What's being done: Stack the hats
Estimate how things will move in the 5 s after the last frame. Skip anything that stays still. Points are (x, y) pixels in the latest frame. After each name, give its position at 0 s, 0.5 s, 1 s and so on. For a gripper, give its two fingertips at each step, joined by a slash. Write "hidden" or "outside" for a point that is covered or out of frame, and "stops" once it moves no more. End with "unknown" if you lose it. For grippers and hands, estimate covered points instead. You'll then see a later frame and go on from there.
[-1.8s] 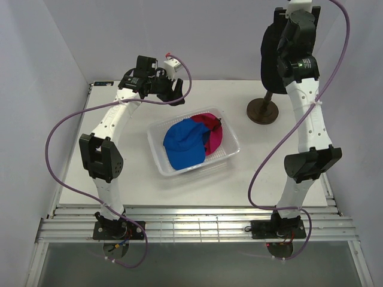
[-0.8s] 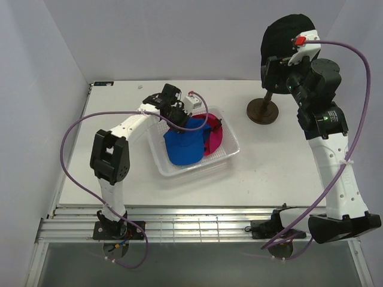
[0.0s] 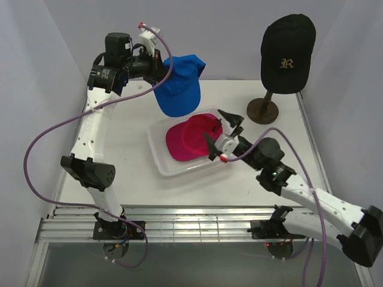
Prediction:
blue cap: (179, 85) (178, 85) (178, 85) (178, 88) (187, 93) (199, 81) (221, 40) (245, 2) (272, 6) (292, 10) (290, 14)
robot's left gripper: (172, 75)/(172, 75) (172, 76)/(172, 76) (173, 76)/(173, 76) (165, 79)/(168, 80) (147, 70)/(164, 77) (176, 96)/(181, 101) (182, 78)/(192, 86) (184, 73)/(193, 82) (183, 79)/(191, 86) stops
robot's right gripper: (203, 131)/(217, 110) (189, 116)/(191, 106) (182, 100)/(183, 93) (189, 93)/(189, 93) (210, 91)/(210, 91) (214, 86)/(214, 86) (219, 74)/(219, 74) outside (294, 6)/(294, 6) (305, 21)/(305, 21) (298, 17)/(298, 17)

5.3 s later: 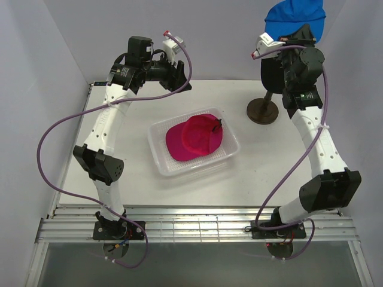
blue cap: (295, 19) (291, 30) (289, 38) (287, 44) (287, 47) (287, 53) stops
robot's left gripper: (184, 80)/(191, 87) (184, 80)/(191, 87) (184, 80)/(192, 87) (184, 80)/(192, 87) (184, 80)/(192, 87) (184, 81)/(192, 87) (185, 82)/(192, 88) (184, 89)/(191, 95) (174, 96)/(184, 103) (170, 130)/(179, 136) (164, 132)/(176, 139)
robot's right gripper: (305, 24)/(305, 24) (302, 43)/(302, 43) (299, 58)/(299, 58) (297, 64)/(299, 60) (296, 79)/(306, 60) (297, 92)/(310, 74) (288, 70)/(316, 53) (285, 52)/(311, 49) (276, 56)/(303, 51) (222, 85)/(239, 72) (221, 102)/(236, 87)

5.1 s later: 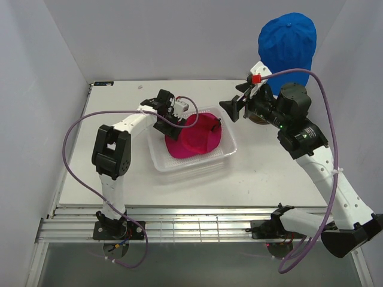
pink cap: (194, 136) (200, 132) (199, 120) (189, 84) (181, 92) (189, 105) (198, 111) (206, 118) (204, 105) (200, 97) (195, 112)
robot's left gripper: (165, 133)/(176, 140) (178, 137)/(178, 137) (178, 124)/(178, 124) (164, 88)/(164, 88) (154, 88)/(154, 88) (163, 101)/(163, 101) (170, 109)/(170, 109) (167, 96)/(177, 113) (173, 83)/(180, 99) (178, 87)/(178, 87) (176, 97)/(176, 97)
robot's right gripper: (219, 102)/(234, 87) (219, 107)/(233, 91) (217, 107)/(232, 92) (213, 96)/(227, 90) (200, 98)/(214, 85) (195, 108)/(204, 87) (185, 105)/(186, 103) (201, 100)/(201, 99) (219, 78)/(220, 78) (210, 86)/(216, 79) (205, 96)/(217, 80)

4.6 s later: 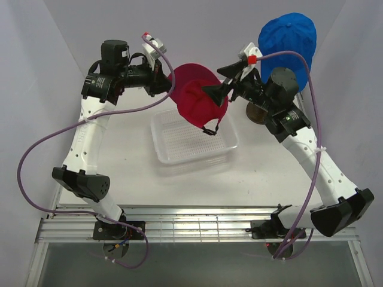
pink cap: (199, 96) (194, 118) (193, 115) (203, 90) (234, 53) (274, 17) (288, 16) (288, 33) (288, 43) (288, 44) (293, 25)
robot's left gripper: (175, 86)/(175, 86) (179, 102)/(179, 102) (180, 104)/(180, 104) (183, 88)/(183, 88) (171, 65)/(186, 85) (175, 72)/(189, 91) (176, 75)/(190, 93) (175, 76)/(189, 94) (175, 77)/(189, 95) (176, 78)/(190, 95) (184, 82)/(195, 97)
robot's right gripper: (202, 86)/(217, 70) (201, 99)/(211, 83) (196, 100)/(199, 94) (200, 82)/(200, 82) (221, 25)/(221, 25) outside (277, 35)/(277, 35) (278, 54)/(278, 54) (279, 69)/(279, 69) (279, 69)/(279, 69) (283, 55)/(283, 55)

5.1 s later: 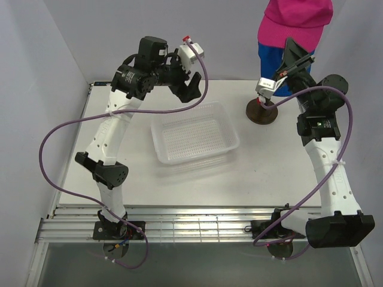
pink cap: (295, 18) (227, 14) (216, 26) (205, 39) (199, 47) (200, 50) (204, 50) (208, 50) (213, 48) (221, 39) (229, 29)
robot's left gripper: (190, 78)/(201, 94) (197, 45)/(208, 62) (173, 57)/(178, 56) (179, 58)/(180, 57) (179, 57)/(179, 57) (187, 60)/(187, 60) (186, 58)/(186, 58) (192, 62)/(192, 62) (194, 62)/(194, 62) (196, 66)/(196, 66) (194, 57)/(194, 57)
robot's right gripper: (286, 38)/(286, 38) (232, 35)/(232, 35) (208, 65)/(208, 65) (203, 64)/(203, 64) (203, 65)/(203, 65) (199, 98)/(216, 76) (228, 114)/(230, 115) (230, 90)/(222, 93) (222, 80)/(215, 85) (221, 75)/(221, 75) (222, 59)/(222, 59)

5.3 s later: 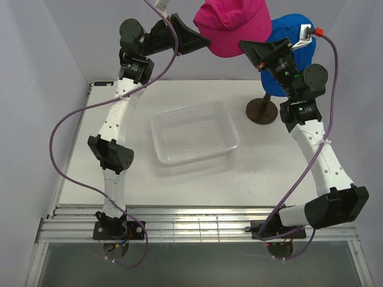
pink cap: (233, 24) (276, 5) (288, 0) (288, 4) (288, 7) (287, 14) (286, 28) (289, 36) (288, 44) (288, 50) (287, 51)
robot's left gripper: (211, 42)/(211, 42) (231, 56)/(234, 63) (212, 63)/(221, 72) (209, 66)/(218, 75) (208, 69)/(217, 77) (208, 70)/(217, 78) (209, 72)/(217, 80) stops
robot's right gripper: (240, 41)/(240, 41) (276, 14)/(276, 14) (288, 6)/(288, 6) outside (282, 15)/(282, 15) (290, 27)/(290, 27) (288, 47)/(288, 47) (290, 60)/(290, 60) (291, 71)/(291, 71) (290, 78)/(290, 78) (290, 83)/(290, 90)

